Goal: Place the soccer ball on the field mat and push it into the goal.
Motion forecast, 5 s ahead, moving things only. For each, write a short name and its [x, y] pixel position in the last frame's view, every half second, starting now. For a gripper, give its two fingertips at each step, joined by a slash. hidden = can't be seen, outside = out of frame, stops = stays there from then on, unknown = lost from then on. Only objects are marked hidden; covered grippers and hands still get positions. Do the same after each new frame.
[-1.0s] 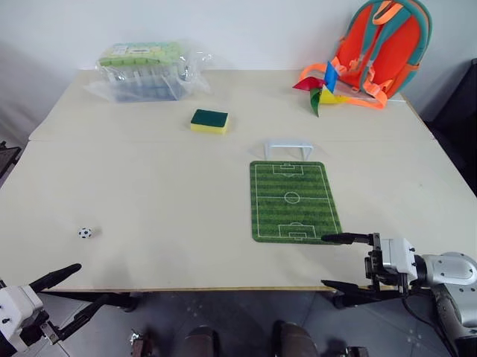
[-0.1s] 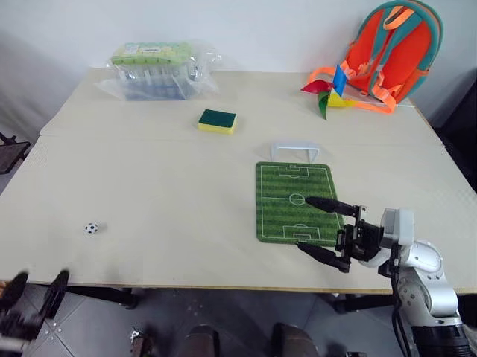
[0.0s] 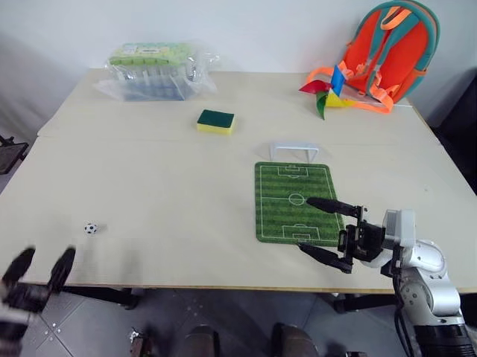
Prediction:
small soccer ball: [90, 228] [84, 233] [83, 233] [208, 214] [297, 223] [308, 234] [306, 233] [300, 230] stops
left gripper: [33, 248]/[73, 248] [53, 224]/[83, 226] [76, 229]/[92, 231] [206, 208]/[213, 219] [297, 217]/[301, 230] [309, 229]/[312, 240] [308, 228]/[311, 239] [306, 223]/[313, 249] [300, 197]/[308, 225] [251, 244]/[253, 252] [294, 244]/[295, 250]
right gripper: [306, 200]/[297, 244] [314, 210]/[305, 253] [323, 218]/[314, 260] [370, 222]/[359, 262] [387, 237]/[374, 279] [385, 235]/[370, 274] [383, 232]/[365, 271] [381, 233]/[363, 271] [370, 233]/[353, 270] [378, 230]/[361, 267] [393, 238]/[376, 273]

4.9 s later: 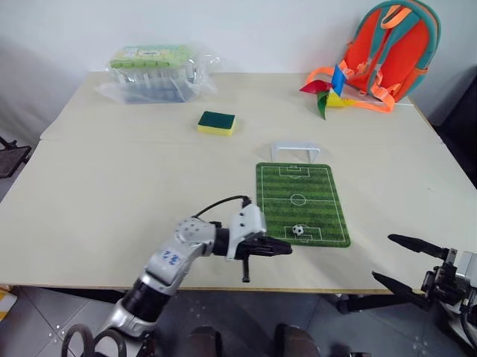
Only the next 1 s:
small soccer ball: [298, 231] [298, 231] [294, 200]
left gripper: [291, 245]/[291, 251] [306, 240]/[308, 245] [303, 194]/[305, 198]
right gripper: [388, 236]/[372, 272] [415, 245]/[391, 278] [424, 228]/[389, 251]

